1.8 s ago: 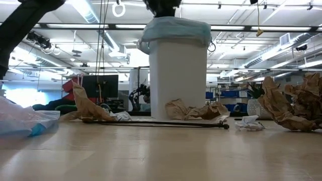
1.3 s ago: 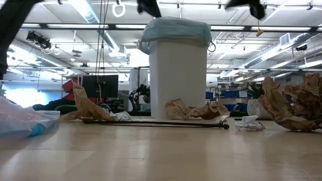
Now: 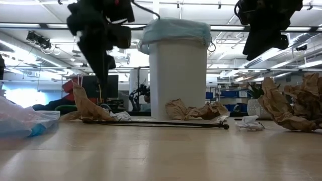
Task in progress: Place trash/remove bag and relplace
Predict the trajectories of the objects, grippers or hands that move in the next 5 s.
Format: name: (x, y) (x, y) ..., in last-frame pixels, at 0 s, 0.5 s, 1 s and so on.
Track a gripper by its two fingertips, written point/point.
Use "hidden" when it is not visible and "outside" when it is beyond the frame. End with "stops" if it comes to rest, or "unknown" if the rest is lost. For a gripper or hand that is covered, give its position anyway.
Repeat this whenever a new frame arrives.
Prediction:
pointed crumpled brown paper: (88, 107) (89, 108) (90, 111) (96, 74) (102, 17) (148, 3) (172, 12) (184, 20) (189, 22) stops
small crumpled white paper: (119, 116) (121, 116) (127, 116) stops
robot's left gripper: (104, 84)/(101, 76) (105, 111)/(97, 105) (102, 125)/(96, 125) (120, 101)/(120, 101) (114, 10)/(114, 9) outside (184, 4)/(185, 4) (183, 18)/(186, 11) (172, 14)/(179, 5) outside (127, 51)/(129, 41)
robot's right gripper: (244, 54)/(246, 58) (242, 54)/(245, 58) (240, 54)/(244, 59) (239, 57)/(240, 59) (238, 58)/(238, 58) (225, 48)/(225, 48) (222, 44)/(222, 44) (222, 45)/(222, 46) (222, 45)/(222, 46) (222, 47)/(223, 48) (222, 48)/(222, 49)

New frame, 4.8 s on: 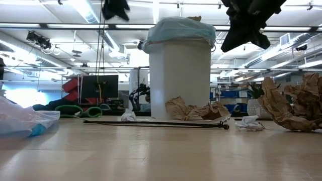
small crumpled white paper: (127, 116) (127, 116) (127, 116) (129, 116) (125, 104) (132, 58) (142, 3) (172, 16) hidden hidden hidden
robot's left gripper: (128, 21)/(129, 11) (126, 82)/(131, 72) (119, 98)/(127, 91) (125, 127)/(135, 121) (126, 114)/(127, 114) (133, 35)/(133, 35) outside (174, 21)/(174, 21) (170, 27)/(175, 21) (154, 3)/outside (132, 34)/(134, 24)
robot's right gripper: (221, 48)/(222, 49) (222, 48)/(223, 49) (222, 48)/(222, 49) (222, 47)/(223, 48) (223, 47)/(223, 48) (224, 50)/(224, 50) (219, 45)/(219, 45) (225, 49)/(225, 49) (232, 59)/(235, 62) (237, 80)/(243, 87) (223, 90)/(226, 95)

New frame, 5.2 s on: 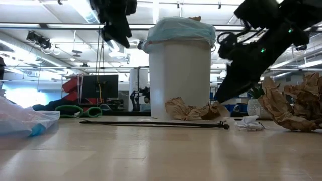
long crumpled brown paper: (196, 110) (191, 110) (188, 88) (187, 34) hidden (185, 15) (183, 17) hidden hidden hidden hidden
robot's left gripper: (128, 46)/(130, 35) (129, 50)/(132, 39) (129, 49)/(132, 39) (130, 11)/outside outside outside outside (174, 28)/(180, 18) (171, 32)/(177, 22) outside outside
robot's right gripper: (215, 97)/(218, 100) (215, 125)/(219, 124) (210, 91)/(210, 91) outside outside (182, 19)/(182, 19) (181, 19)/(181, 19) (178, 3)/(180, 11) outside (205, 17)/(206, 17) (183, 34)/(183, 34)

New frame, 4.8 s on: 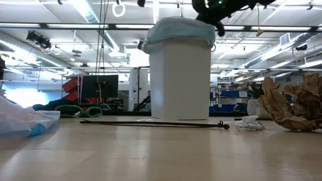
thin black zip tie: (153, 125) (153, 125) (153, 125) (153, 125) (153, 125) (153, 125) (153, 125) (153, 125) (150, 123) (142, 117) (143, 86)
thick black zip tie: (155, 123) (155, 123) (155, 123) (155, 123) (155, 123) (155, 123) (155, 123) (155, 123) (155, 124) (150, 119) (150, 113)
robot's left gripper: outside outside (163, 4)/outside (140, 10)/(139, 1) (123, 50)/(120, 41) (110, 90)/(100, 84) (112, 119)/(97, 120) (114, 129)/(103, 134) (112, 137)/(111, 138) (120, 115)/(120, 115) (114, 83)/(114, 83)
robot's right gripper: (189, 28)/(189, 28) (173, 45)/(173, 45) (176, 9)/(177, 10) outside outside (232, 0)/(234, 5) (227, 2)/(229, 6) (226, 1)/(229, 6) (226, 1)/(228, 5) (225, 0)/(226, 2) (225, 1)/(225, 1)

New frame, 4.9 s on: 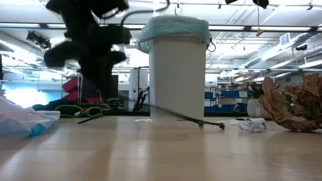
white trash bin with blue liner: (176, 68) (176, 68) (176, 68) (178, 68) (180, 68) (182, 68) stops
thin black zip tie: (141, 103) (151, 19) (148, 15) hidden hidden hidden hidden hidden hidden hidden hidden
thick black zip tie: (150, 111) (152, 123) stops
robot's left gripper: (110, 95)/(110, 95) (128, 25)/(128, 25) (121, 4)/(121, 4) (139, 2)/(139, 2) (161, 20)/(161, 20) (171, 24)/(170, 25) (171, 18)/(170, 20) (174, 15)/(174, 16) (173, 14)/(173, 15) (174, 13)/(174, 14) (171, 8)/(171, 9)
robot's right gripper: (225, 1)/(225, 1) (225, 2)/(225, 3) (225, 2)/(225, 2) (225, 1)/(225, 1) (226, 0)/(226, 1) outside outside outside (179, 14)/(181, 15) (180, 17)/(181, 18) (184, 25)/(184, 25)

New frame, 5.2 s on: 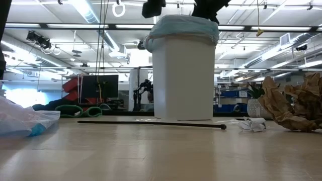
robot's left gripper: (165, 5)/(165, 7) (149, 7)/(149, 8) (162, 15)/(162, 15) outside outside outside outside outside outside outside outside
robot's right gripper: (185, 26)/(185, 26) outside (187, 19)/(187, 20) (185, 30)/(185, 38) (180, 27)/(179, 33) (179, 29)/(178, 34) (174, 19)/(174, 19) (177, 31)/(177, 31) (179, 44)/(179, 44) (177, 27)/(179, 32) outside/(179, 1)

